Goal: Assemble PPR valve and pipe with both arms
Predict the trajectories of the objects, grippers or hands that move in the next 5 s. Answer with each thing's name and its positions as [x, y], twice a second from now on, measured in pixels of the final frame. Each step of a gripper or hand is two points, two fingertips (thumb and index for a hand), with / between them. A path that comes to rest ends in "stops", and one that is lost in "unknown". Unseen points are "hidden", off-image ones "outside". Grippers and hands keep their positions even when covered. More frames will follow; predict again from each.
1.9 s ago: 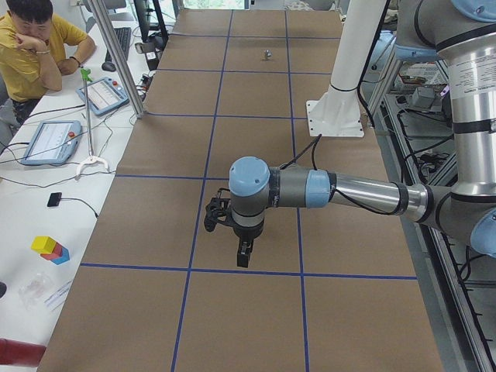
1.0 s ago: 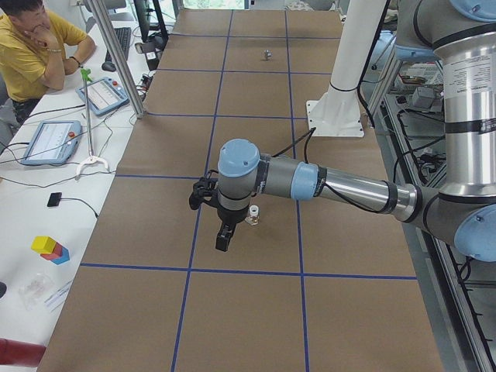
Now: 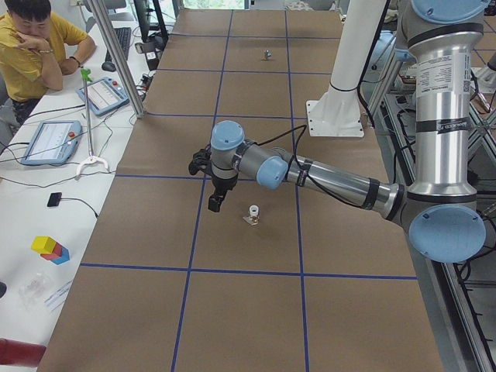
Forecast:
white PPR valve: [253, 215] [253, 215] [253, 215] [253, 215] [253, 215] [253, 215] [253, 215] [252, 213] [251, 199] [249, 185] [247, 166]
hand on the left: [18, 34]/[15, 41] [18, 34]/[15, 40] [18, 33]/[15, 39] [19, 32]/[15, 37] [19, 28]/[14, 33] [21, 25]/[16, 28] [34, 22]/[35, 18] [38, 20]/[41, 14] [36, 21]/[39, 14] stops
robot's left gripper: [216, 211]/[229, 191] [228, 206]/[238, 187] [239, 211]/[249, 192] [248, 215]/[257, 196] [248, 219]/[257, 201] [249, 220]/[258, 202] [249, 222]/[258, 204] [249, 221]/[256, 206] [251, 214]/[255, 205] [250, 192]/[254, 183] [243, 153]/[245, 145]

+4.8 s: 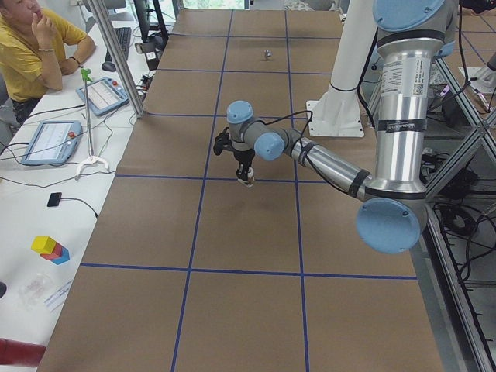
white PPR valve: [248, 177] [246, 151] [245, 125] [243, 107] stops
robot's left gripper: [242, 172]/[245, 163] [246, 132]/[247, 125] [245, 109]/[245, 103] [243, 109]/[243, 103] [243, 110]/[243, 105] [243, 111]/[243, 105] [243, 112]/[243, 102] [245, 104]/[245, 92] [243, 114]/[247, 101] [222, 157]/[235, 142] [204, 210]/[223, 193]
robot's right gripper: [252, 8]/[251, 2] [251, 8]/[251, 2] [251, 8]/[251, 3] [251, 8]/[251, 3] [252, 8]/[251, 3] [252, 8]/[251, 3] [252, 8]/[251, 3] [251, 8]/[251, 3] [251, 8]/[250, 3] [250, 9]/[250, 4] [251, 18]/[251, 13]

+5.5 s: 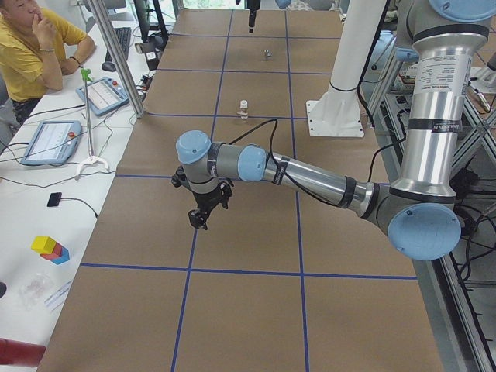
small metal pipe fitting: [267, 54] [267, 54] [267, 54] [267, 54] [267, 54] [267, 54] [265, 56] [258, 61] [251, 66] [247, 74] [246, 84]
robot's right gripper: [251, 39]/[253, 33] [258, 52]/[259, 46] [264, 55]/[263, 48] [266, 58]/[265, 51] [266, 59]/[265, 54] [267, 59]/[266, 55] [266, 57]/[266, 55] [256, 58]/[256, 56] [248, 66]/[249, 63] [243, 82]/[245, 79] [241, 95]/[243, 91]

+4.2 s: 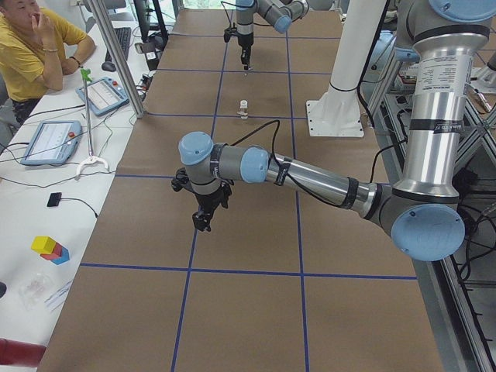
small metal pipe fitting: [247, 69] [246, 79] [246, 88] [245, 96] [245, 97] stops
robot's right gripper: [246, 73]/[247, 70] [241, 90]/[243, 87] [242, 97]/[244, 93] [243, 98]/[245, 95] [244, 99]/[246, 96] [243, 100]/[245, 96] [243, 100]/[245, 97] [243, 101]/[245, 97] [243, 101]/[244, 98] [242, 102]/[244, 98] [240, 103]/[245, 93]

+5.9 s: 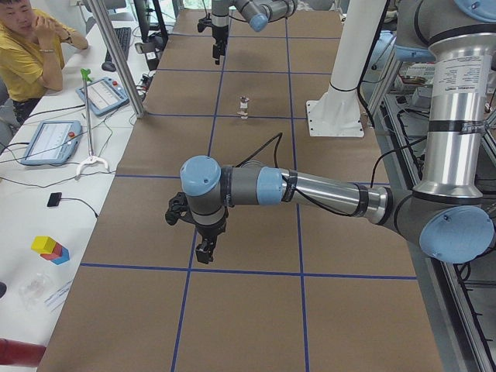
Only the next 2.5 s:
hand on the right: [53, 28]/[48, 22] [48, 22]/[43, 16] [43, 16]/[38, 10] [41, 14]/[36, 8] [49, 21]/[45, 17] [48, 28]/[43, 24]
robot's left gripper: [210, 259]/[222, 233] [217, 270]/[224, 241] [222, 272]/[228, 242] stops
robot's right gripper: [218, 67]/[223, 59] [220, 38]/[220, 30] [235, 13]/[232, 5] [251, 0]/outside outside outside

